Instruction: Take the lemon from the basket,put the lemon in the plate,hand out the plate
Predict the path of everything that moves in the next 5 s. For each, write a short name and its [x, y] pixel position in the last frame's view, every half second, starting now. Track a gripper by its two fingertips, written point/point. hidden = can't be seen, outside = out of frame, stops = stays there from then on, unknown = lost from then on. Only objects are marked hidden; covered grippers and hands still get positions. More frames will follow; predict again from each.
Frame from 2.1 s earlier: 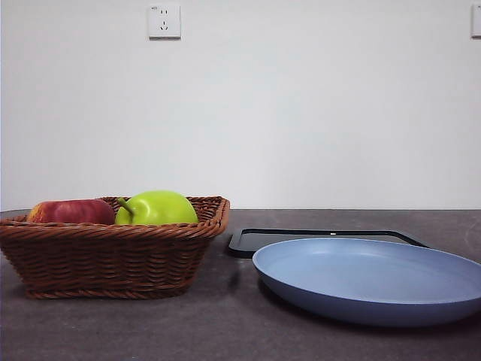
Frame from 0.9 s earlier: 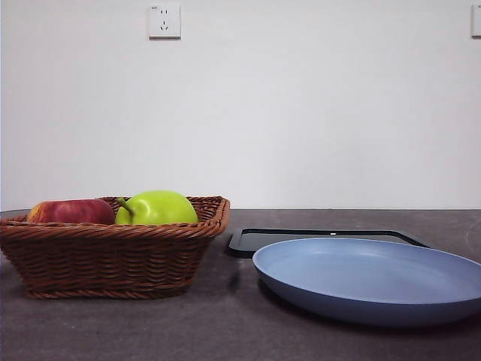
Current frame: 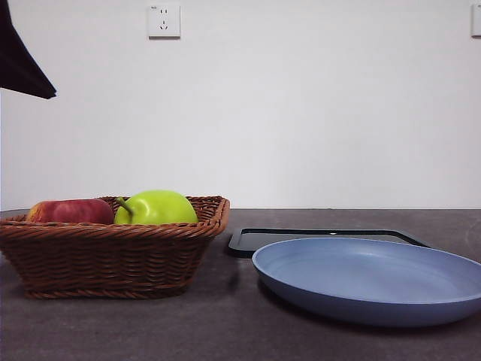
yellow lemon: hidden hidden hidden hidden hidden hidden [209, 125] [324, 96] [357, 173] [369, 175] [341, 181]
blue plate: [375, 281] [375, 281] [375, 279] [382, 228] [384, 200] [384, 200] [380, 196] [378, 195] [381, 204] [372, 206] [330, 198]
left gripper: [53, 97]/[56, 92] [50, 117]/[89, 72] [51, 117]/[92, 74] [74, 99]/[119, 67] [107, 163]/[157, 151] [114, 197]/[163, 197] [185, 127]/[237, 120] [294, 102]/[359, 89] [314, 149]/[382, 143] [302, 108]/[372, 84] outside
right gripper: outside [472, 234]/[479, 246] [465, 281]/[479, 298] outside outside outside outside [477, 195]/[479, 205] outside outside [400, 192]/[409, 198]

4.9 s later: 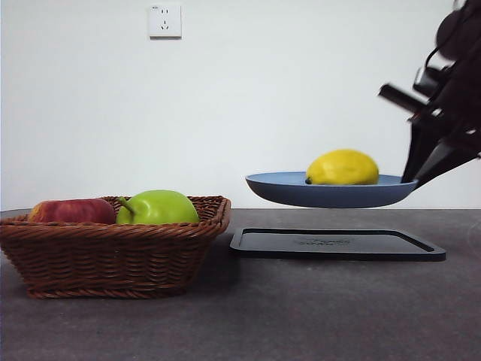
yellow lemon: [342, 170] [336, 221] [330, 222] stops
blue plate: [331, 190] [325, 230] stops
right gripper: [403, 182]/[412, 189] [387, 229]/[396, 232] [379, 194]/[403, 205] [386, 87]/[392, 88] outside outside outside outside outside outside outside

